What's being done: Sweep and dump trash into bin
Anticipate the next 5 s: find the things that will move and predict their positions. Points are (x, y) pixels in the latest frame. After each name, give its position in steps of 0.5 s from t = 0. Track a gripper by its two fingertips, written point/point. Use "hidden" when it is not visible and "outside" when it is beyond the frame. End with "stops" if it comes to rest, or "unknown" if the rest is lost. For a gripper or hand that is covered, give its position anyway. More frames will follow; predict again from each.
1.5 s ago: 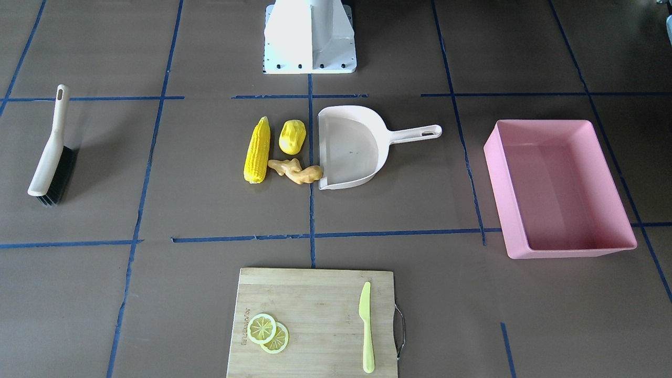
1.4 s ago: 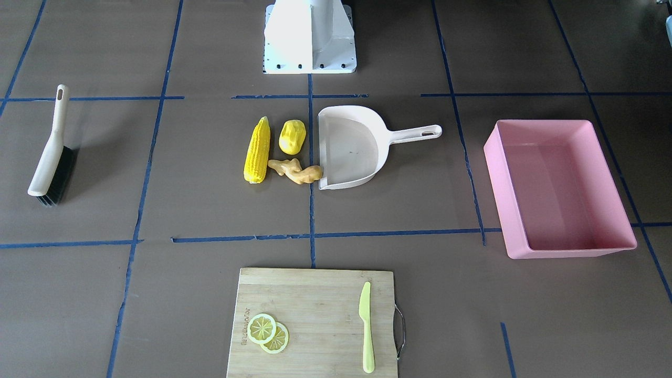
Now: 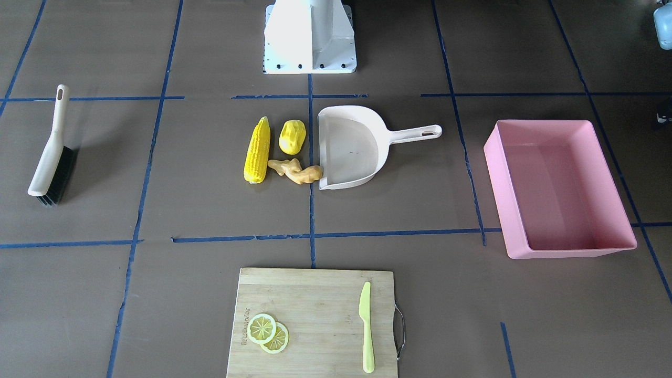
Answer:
white hand brush with black bristles: (54, 156) (54, 156) (54, 156) (54, 156) (54, 156) (54, 156) (54, 156) (54, 156) (60, 156) (92, 154) (112, 148)
robot's left gripper: outside/(656, 125) (624, 142)/(583, 125) (531, 148)/(498, 122) (463, 147)/(439, 116) (437, 156)/(418, 124) (427, 163)/(410, 130) (425, 163)/(409, 131) (424, 168)/(408, 135) (423, 167)/(407, 135) (414, 157)/(401, 125) (406, 147)/(397, 115)
robot's right gripper: outside outside outside (30, 115)/outside (53, 111)/(14, 113) (61, 111)/(23, 112) (67, 107)/(30, 109) (78, 108)/(41, 109) (74, 111)/(56, 111) (97, 107)/(87, 108) (117, 102)/(106, 104)

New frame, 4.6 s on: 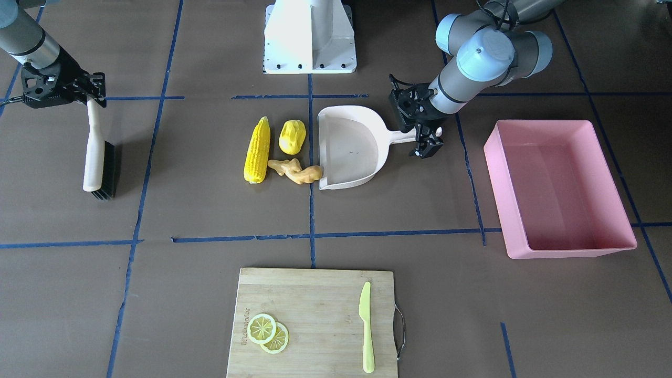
white hand brush with black bristles: (99, 153) (115, 146) (131, 139) (155, 135) (187, 135) (211, 136) (230, 136) (246, 136) (262, 136) (275, 139) (287, 142)
white dustpan: (359, 145) (359, 145) (359, 145) (359, 148) (360, 153) (359, 154) (357, 154) (354, 154) (351, 155) (347, 154) (343, 153)
yellow corn cob: (257, 151) (257, 151) (257, 151) (257, 151) (257, 151) (257, 151) (261, 151) (271, 151) (281, 151) (299, 148) (318, 145)
yellow toy potato: (292, 136) (292, 136) (292, 136) (292, 136) (292, 136) (292, 136) (293, 136) (297, 135) (300, 134) (317, 133) (335, 131)
tan ginger root: (296, 171) (296, 171) (296, 171) (296, 171) (296, 171) (296, 171) (297, 172) (299, 174) (301, 176) (305, 181) (309, 187)
robot's left gripper: (413, 154)/(401, 122) (405, 146)/(396, 115) (405, 150)/(398, 122) (405, 150)/(401, 132) (406, 151)/(403, 140) (405, 150)/(402, 139) (404, 149)/(401, 139) (402, 150)/(399, 140) (398, 151)/(395, 141) (390, 151)/(387, 140) (388, 150)/(385, 139)
robot's right gripper: (104, 106)/(93, 108) (119, 100)/(108, 102) (129, 93)/(120, 95) (151, 88)/(141, 91) (187, 88)/(177, 90) (220, 87)/(210, 89) (237, 87)/(228, 88) (256, 86)/(246, 86) (271, 89)/(261, 89) (283, 93)/(273, 93) (292, 96)/(282, 97)

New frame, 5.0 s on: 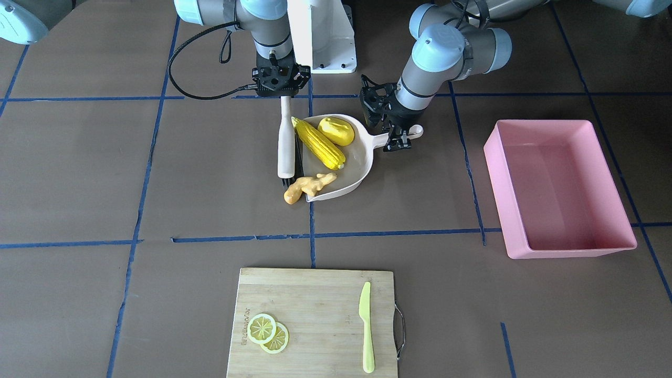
white hand brush with black bristles: (288, 142) (297, 140) (303, 138) (306, 138) (308, 137) (305, 133) (292, 127) (275, 120) (223, 125) (173, 131) (138, 140)
white dustpan: (342, 153) (342, 153) (342, 153) (342, 153) (341, 153) (341, 155) (340, 155) (339, 154) (346, 164) (357, 175) (412, 182)
yellow corn cob: (319, 145) (326, 145) (330, 146) (333, 147) (335, 148) (334, 150) (331, 150) (327, 149) (334, 158) (344, 167) (398, 174)
yellow toy potato: (336, 131) (341, 133) (343, 134) (345, 136) (346, 138) (346, 138) (345, 138) (343, 137) (350, 145) (361, 154) (413, 158)
tan ginger root: (309, 187) (319, 187) (323, 187) (324, 187) (324, 187) (323, 187) (320, 184) (317, 181) (326, 192) (339, 202) (393, 207)
robot's left gripper: (388, 150)/(385, 139) (388, 150)/(385, 139) (387, 149)/(384, 139) (387, 149)/(384, 139) (387, 149)/(384, 138) (387, 148)/(383, 138) (386, 148)/(382, 137) (384, 147)/(381, 136) (381, 148)/(376, 137) (407, 162)/(400, 151) (463, 168)/(455, 156)
robot's right gripper: (292, 96)/(282, 97) (303, 94)/(293, 94) (311, 93)/(301, 94) (319, 96)/(309, 96) (314, 89)/(304, 90) (311, 84)/(300, 85) (306, 75)/(295, 76) (286, 69)/(275, 69) (239, 70)/(228, 70) (190, 81)/(178, 80) (155, 89)/(143, 88)

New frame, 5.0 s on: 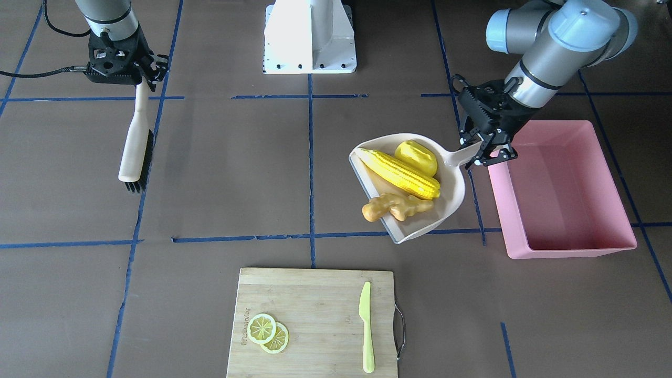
white hand brush with black bristles: (136, 141) (132, 145) (127, 150) (123, 151) (118, 151) (115, 150) (111, 151) (108, 151) (108, 152) (111, 155) (114, 157)
white dustpan: (415, 183) (483, 172) (551, 162) (598, 159) (625, 159) (630, 162) (589, 163) (547, 165) (501, 163) (451, 157) (402, 151)
yellow corn cob: (400, 174) (466, 164) (532, 154) (578, 151) (589, 156) (551, 168) hidden hidden hidden hidden hidden
yellow toy potato: (416, 159) (478, 147) (541, 135) (587, 132) (607, 134) (590, 141) hidden hidden hidden hidden hidden
tan ginger root: (396, 207) (465, 194) (535, 180) (581, 176) (582, 173) (519, 167) hidden hidden hidden hidden hidden
robot's left gripper: (466, 168)/(458, 156) (539, 157)/(529, 147) (602, 136)/(591, 125) (648, 124)/(635, 115) outside outside outside (656, 157)/(648, 144) (524, 153)/(519, 140) (446, 140)/(443, 128) (425, 144)/(424, 133)
robot's right gripper: (154, 89)/(142, 88) (144, 95)/(133, 94) (143, 101)/(132, 101) (137, 101)/(125, 100) (136, 101)/(124, 100) (131, 100)/(119, 100) (127, 101)/(115, 100) (124, 102)/(112, 101) (125, 103)/(113, 103) (127, 105)/(115, 104) (133, 109)/(121, 109)

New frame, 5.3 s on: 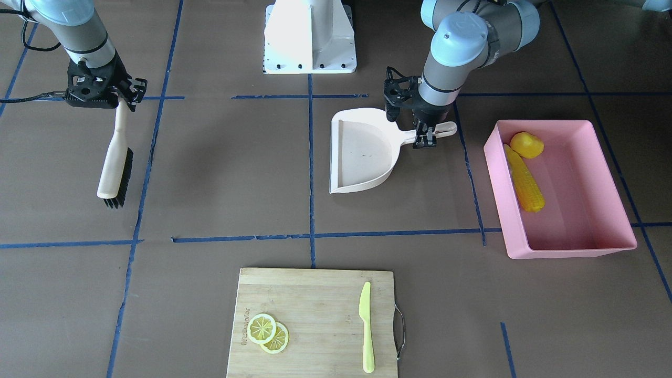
white hand brush with black bristles: (117, 159) (117, 159) (117, 159) (118, 159) (114, 159) (109, 159) (91, 157) (71, 154) (62, 154) (54, 154) (49, 154)
white dustpan: (372, 147) (365, 146) (359, 145) (352, 144) stops
robot's left gripper: (418, 147)/(416, 135) (407, 144)/(405, 133) (400, 143)/(398, 132) (396, 144)/(395, 133) (397, 151)/(393, 125) (405, 154)/(398, 124) (475, 157)/(456, 126) (583, 158)/(548, 131) (625, 153)/(583, 129) stops
robot's right gripper: (133, 110)/(122, 109) (134, 109)/(122, 109) (134, 109)/(122, 108) (134, 109)/(123, 108) (135, 109)/(124, 108) (131, 109)/(120, 109) (110, 108)/(99, 107) (83, 108)/(72, 108) (67, 111)/(57, 111) (67, 112)/(57, 112) (74, 112)/(50, 112)

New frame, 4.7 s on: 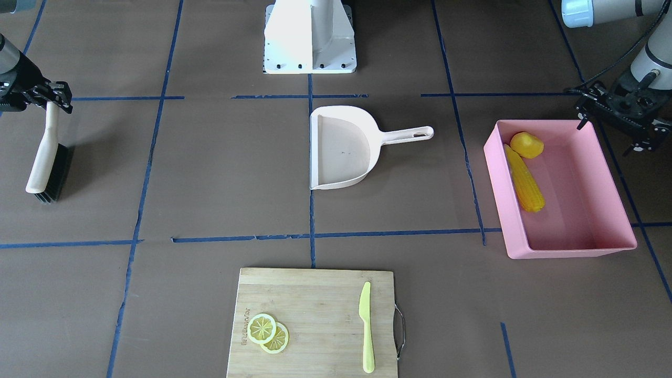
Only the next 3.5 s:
robot's left gripper: (624, 151)/(583, 127) (640, 149)/(596, 126) outside/(670, 125) outside outside outside outside outside
robot's right gripper: (71, 112)/(55, 112) (72, 110)/(37, 110) (31, 107)/outside outside outside outside outside outside

